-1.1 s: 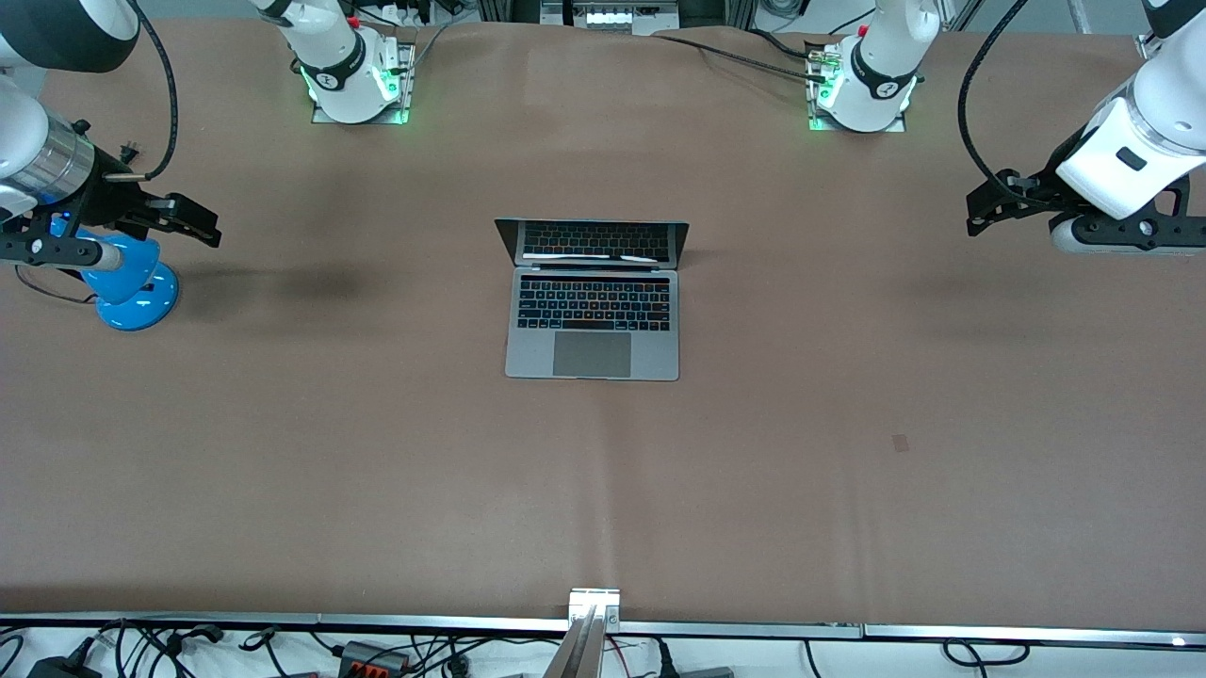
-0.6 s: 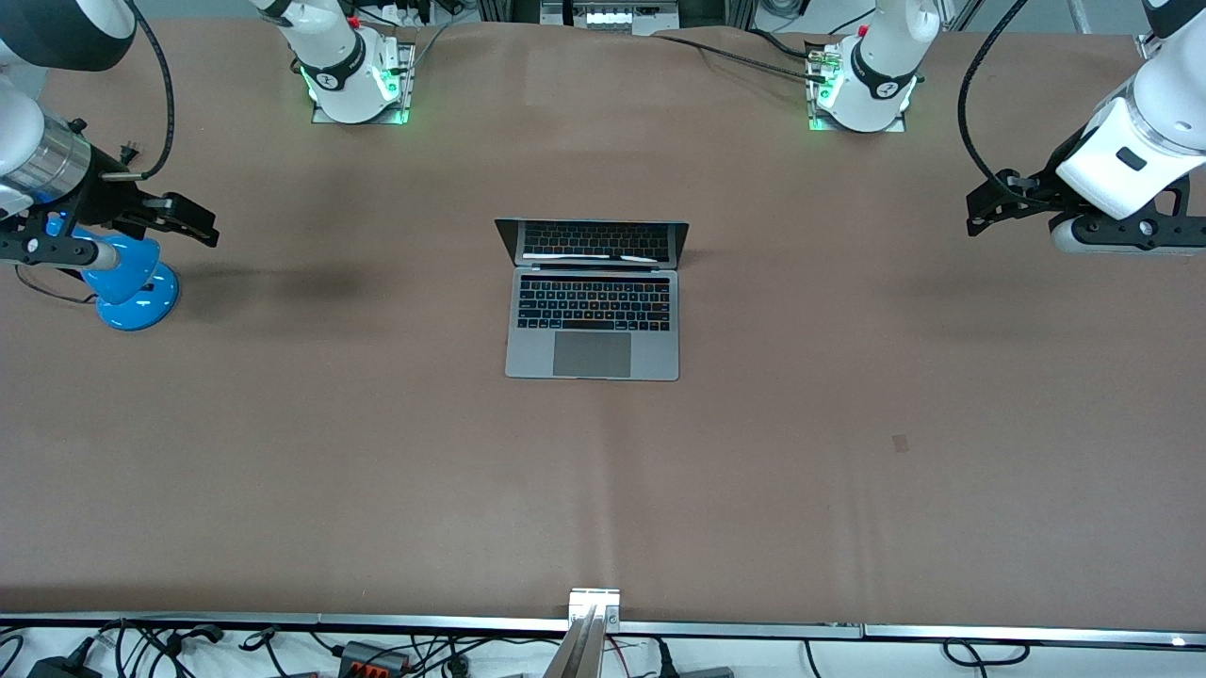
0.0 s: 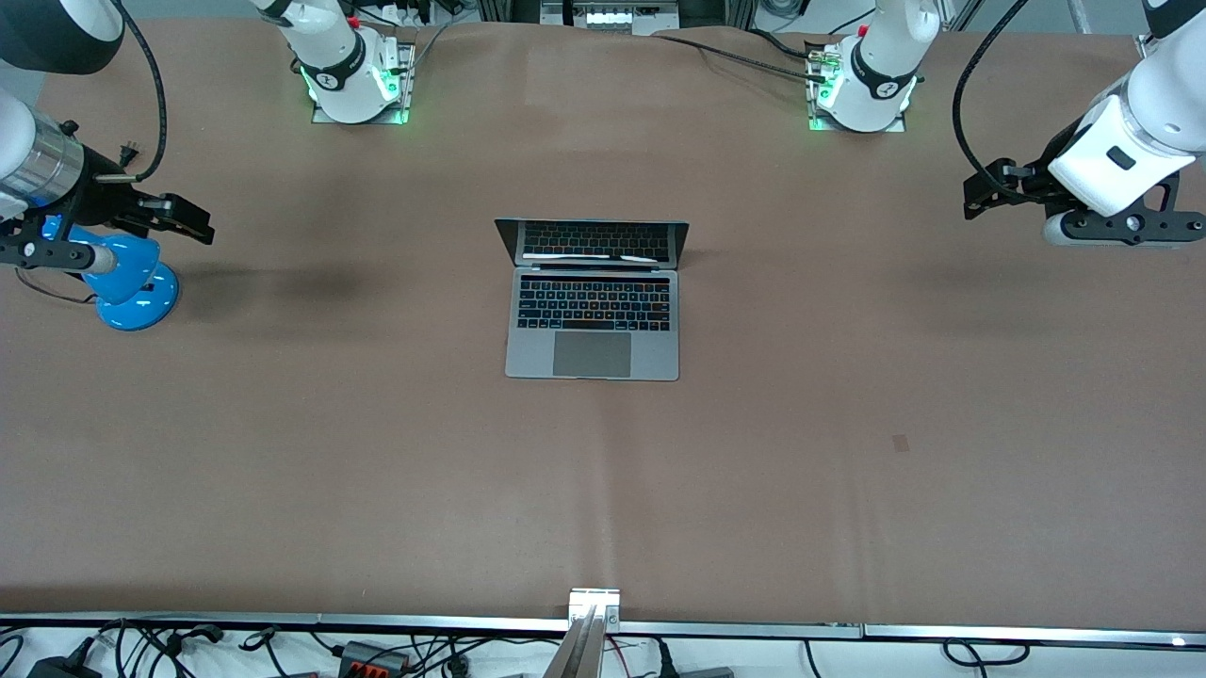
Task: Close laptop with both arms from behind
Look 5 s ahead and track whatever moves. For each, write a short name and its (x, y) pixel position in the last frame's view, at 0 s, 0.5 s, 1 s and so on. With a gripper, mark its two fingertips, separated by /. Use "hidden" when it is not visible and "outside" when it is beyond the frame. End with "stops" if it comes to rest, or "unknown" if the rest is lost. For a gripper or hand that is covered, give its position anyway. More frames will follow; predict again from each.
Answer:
robot's left gripper: (967, 213)/(1042, 214) (973, 211)/(1039, 210) (979, 212)/(991, 213) (898, 185)/(899, 185) (787, 166)/(787, 166) (716, 147)/(717, 147) (684, 160)/(685, 160) (657, 206)/(658, 206) (651, 225)/(652, 225) (656, 238)/(656, 238) (658, 285)/(658, 285)
robot's right gripper: (150, 232)/(209, 238) (194, 230)/(202, 231) (306, 223)/(306, 223) (383, 203)/(383, 203) (444, 192)/(444, 192) (478, 188)/(479, 188) (508, 191)/(508, 191) (513, 201)/(514, 201) (524, 227)/(525, 227) (527, 253)/(527, 253) (531, 276)/(532, 276)

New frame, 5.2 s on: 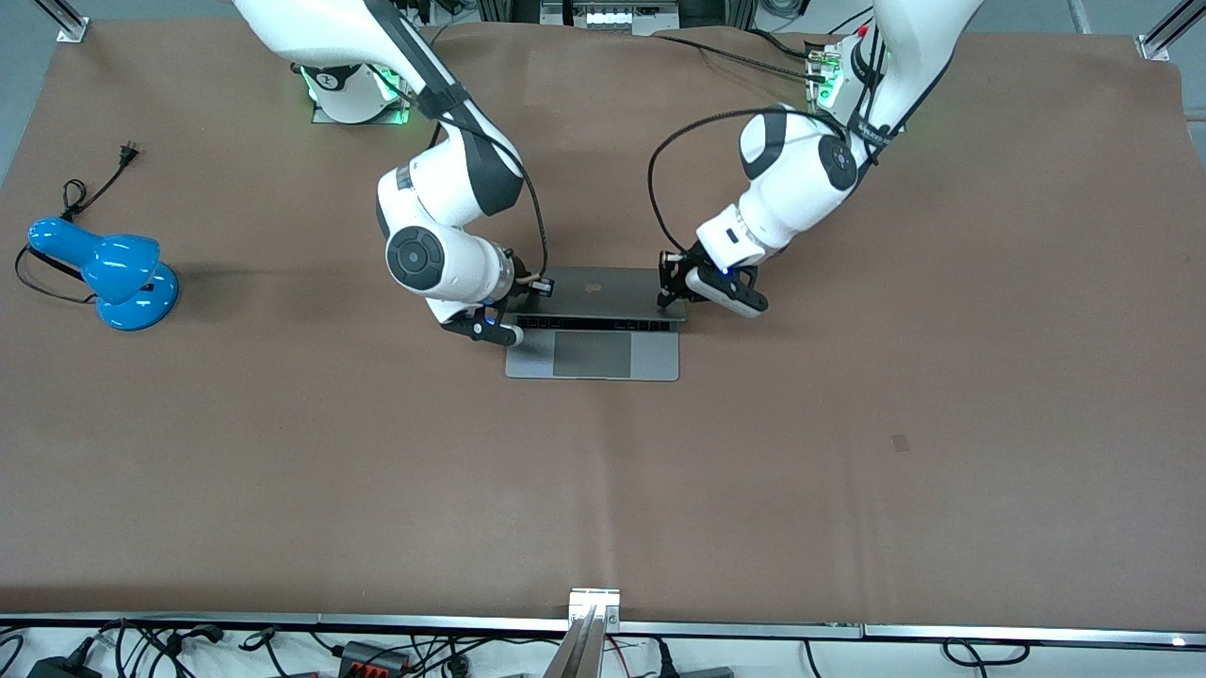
robot's left gripper: (658, 303)/(658, 303) (658, 335)/(659, 335) (656, 350)/(656, 350) (652, 355)/(653, 355) (655, 361)/(656, 361) (687, 353)/(687, 353) (766, 341)/(766, 341) (874, 303)/(877, 305) (954, 270)/(996, 280) (1017, 243)/(1095, 251) (1005, 223)/(1083, 231)
robot's right gripper: (534, 284)/(534, 284) (537, 303)/(537, 303) (537, 318)/(538, 318) (538, 321)/(539, 321) (526, 336)/(526, 336) (442, 331)/(443, 331) (298, 304)/(299, 304) (215, 274)/(221, 274) (148, 275)/(202, 277) (124, 242)/(195, 245) (132, 245)/(202, 247)

